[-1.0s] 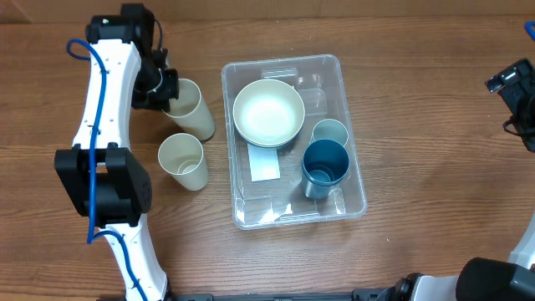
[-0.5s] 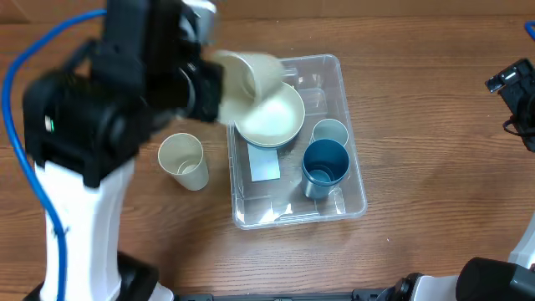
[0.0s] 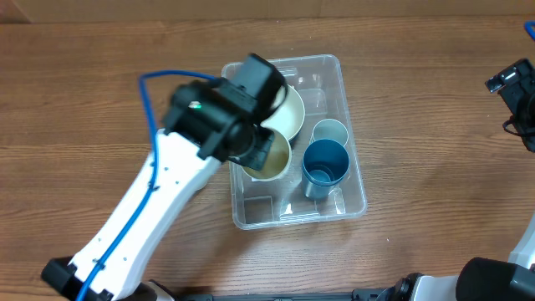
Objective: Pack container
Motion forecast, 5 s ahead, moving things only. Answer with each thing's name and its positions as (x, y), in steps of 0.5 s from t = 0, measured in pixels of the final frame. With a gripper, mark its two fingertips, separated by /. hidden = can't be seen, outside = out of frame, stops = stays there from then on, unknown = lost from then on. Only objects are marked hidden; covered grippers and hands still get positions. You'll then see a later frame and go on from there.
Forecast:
cream plastic cup: (267, 155) (283, 167) stops
cream plastic cup: (184, 161) (184, 161) (184, 161) (186, 164) (204, 165) (240, 155) (266, 152) (279, 153) stops
left gripper: (261, 161)/(249, 159) (278, 167)/(269, 169) (226, 125)/(188, 120) (172, 144)/(148, 144) (193, 162)/(183, 166) (227, 156)/(217, 157) (256, 151)/(244, 152) (243, 134)/(219, 136) (125, 86)/(79, 94) stops
right gripper: (488, 84)/(525, 61) (488, 84)/(525, 61) (488, 84)/(525, 61) (488, 84)/(525, 61) (488, 84)/(525, 61) (488, 84)/(525, 61) (488, 84)/(525, 61) (488, 84)/(525, 61) (488, 84)/(525, 61) (482, 85)/(525, 71) (445, 106)/(507, 123)

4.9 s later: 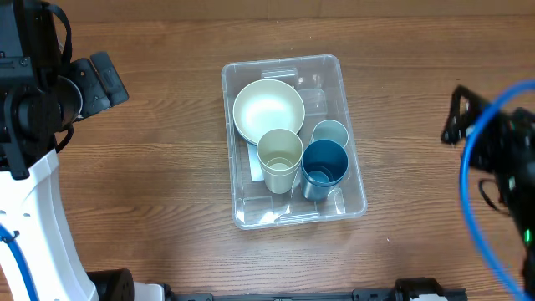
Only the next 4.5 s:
left gripper: (121, 84)/(77, 94) (121, 84)/(77, 94) (121, 84)/(77, 94) (121, 84)/(76, 94) (135, 98)/(71, 101) (173, 154)/(111, 153) (192, 187)/(143, 185) stops
right gripper: (459, 87)/(523, 109) (388, 183)/(441, 180) (380, 195)/(427, 192) (376, 201)/(421, 197) stops

